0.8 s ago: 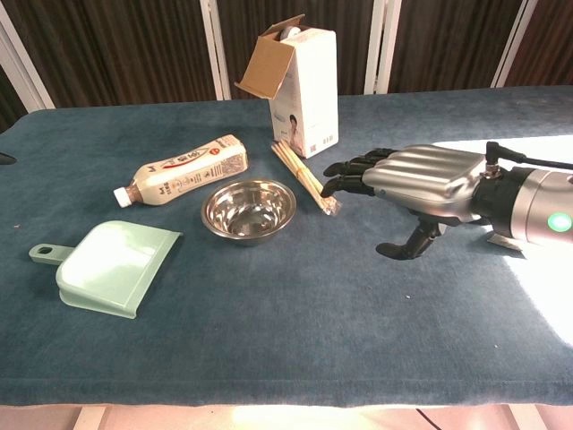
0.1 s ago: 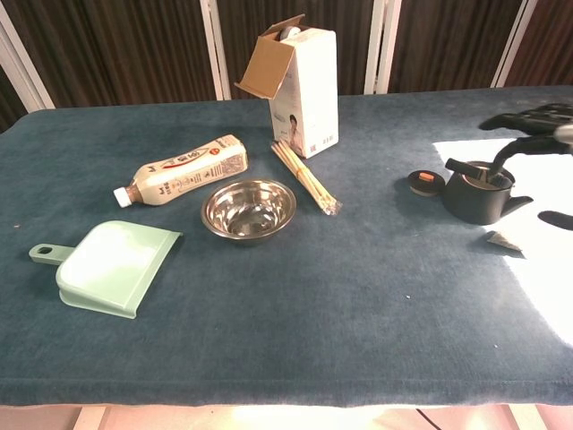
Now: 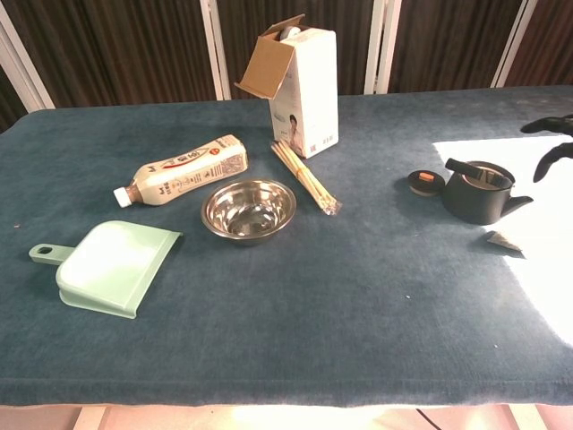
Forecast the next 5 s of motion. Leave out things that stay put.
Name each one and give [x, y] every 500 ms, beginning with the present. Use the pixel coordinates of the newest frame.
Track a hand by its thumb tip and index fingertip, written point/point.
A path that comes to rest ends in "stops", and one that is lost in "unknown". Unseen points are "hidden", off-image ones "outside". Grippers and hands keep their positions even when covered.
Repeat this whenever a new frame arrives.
white tea bag with string and tag: [517, 236] [517, 236] [517, 236] [517, 236] [517, 236] [517, 236] [517, 236] [517, 236] [514, 235] [486, 202] [483, 163]
right robot hand: [571, 219]/[536, 179] outside outside [571, 254]/[571, 245] [571, 258]/[571, 249] [571, 261]/[571, 254] [571, 264]/[571, 260] [571, 243]/[571, 238] [571, 162]/[571, 155] [560, 85]/[558, 72] [550, 41]/[549, 25]

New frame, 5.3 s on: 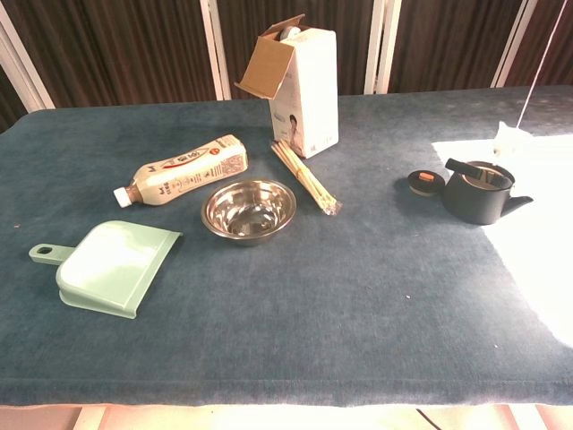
white tea bag with string and tag: [510, 142] [510, 143] [499, 160] [489, 171] [488, 172] [488, 172] [488, 172] [488, 173] [484, 180] stops
right robot hand: outside [571, 18]/[571, 5] [570, 56]/[569, 42] [566, 98]/[564, 87] [571, 130]/[570, 124] [571, 125]/[564, 121] [550, 133]/[503, 142] [534, 142]/[495, 160] [518, 168]/[485, 176] [528, 157]/[491, 176] [555, 134]/[501, 145]

